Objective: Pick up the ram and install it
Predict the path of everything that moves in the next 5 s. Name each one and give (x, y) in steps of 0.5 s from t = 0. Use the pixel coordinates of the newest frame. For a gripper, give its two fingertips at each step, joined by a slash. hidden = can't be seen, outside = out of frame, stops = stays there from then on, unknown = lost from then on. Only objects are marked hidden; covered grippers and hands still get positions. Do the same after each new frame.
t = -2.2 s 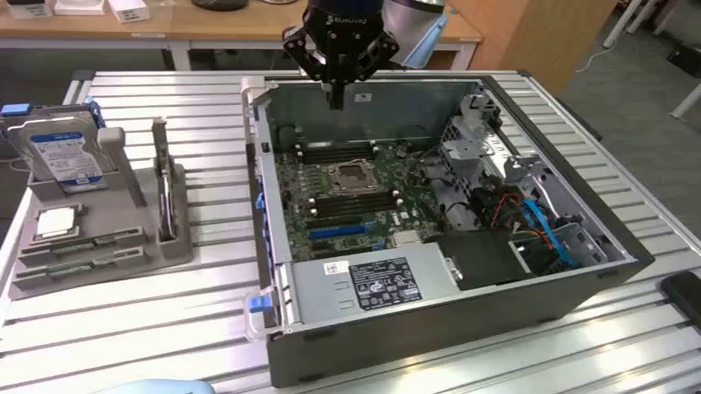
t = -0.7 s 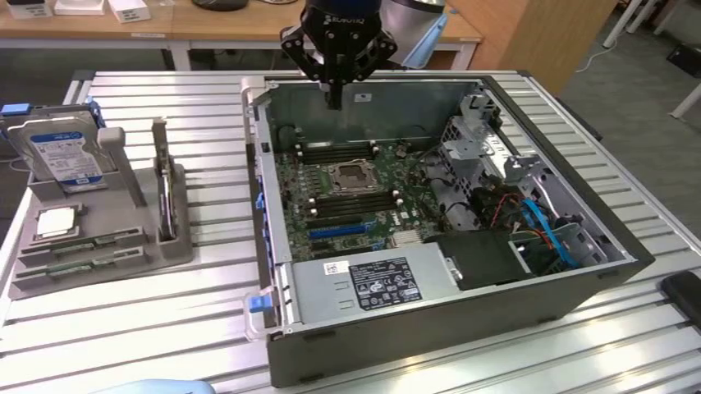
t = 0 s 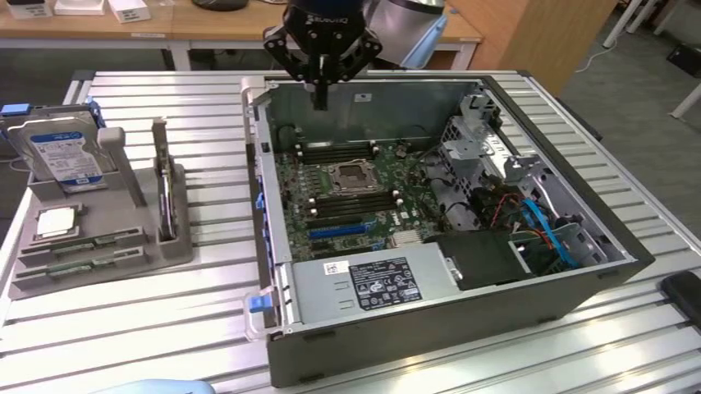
gripper: (317, 106)/(317, 106) (304, 106)/(304, 106) (286, 107)/(286, 107) (268, 108)/(267, 108) (248, 108)/(248, 108) (228, 109)/(228, 109) (208, 110)/(208, 110) (187, 112)/(186, 112) (165, 113)/(165, 113) (143, 114)/(142, 114) (120, 115)/(119, 115)

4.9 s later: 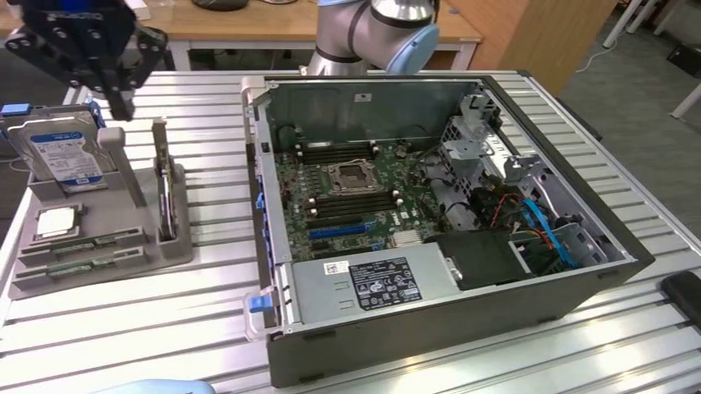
gripper: (124, 115)/(124, 115) (101, 116)/(101, 116) (76, 117)/(76, 117) (53, 118)/(52, 118) (32, 119)/(32, 119) (20, 120)/(20, 120) (20, 120)/(19, 120) (20, 120)/(19, 120) (20, 122)/(20, 122) (24, 129)/(24, 129) (28, 136)/(28, 136)

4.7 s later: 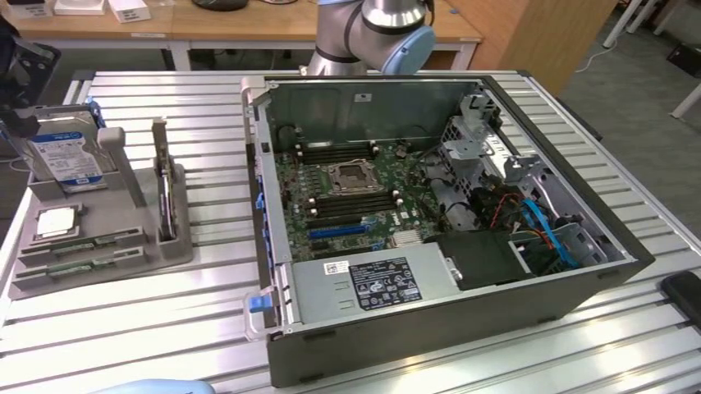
gripper: (25, 132)/(25, 132) (30, 139)/(29, 139) (34, 145)/(34, 145) (38, 152)/(37, 152) (42, 158)/(41, 158) (45, 164)/(45, 164) (49, 170)/(49, 170) (52, 176)/(52, 176) (56, 182)/(56, 182) (59, 187)/(59, 187) (63, 192)/(62, 192)

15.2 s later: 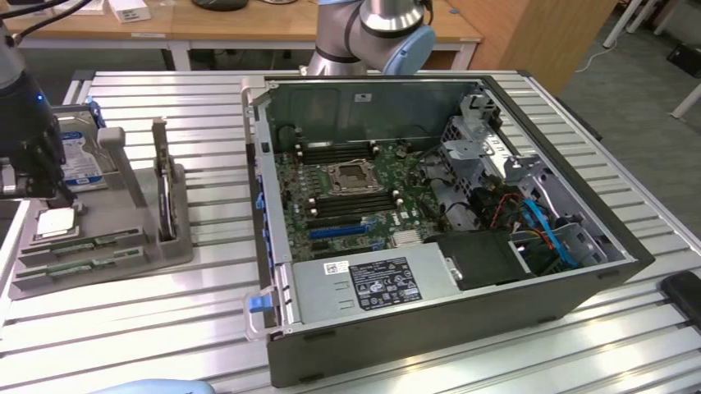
gripper: (60, 204)/(60, 204) (60, 204)/(60, 204) (60, 205)/(60, 205) (60, 205)/(60, 205) (60, 205)/(60, 205) (60, 205)/(60, 205) (60, 204)/(60, 205) (60, 204)/(60, 205) (61, 201)/(60, 209) (60, 203)/(58, 215) (57, 212)/(55, 225)

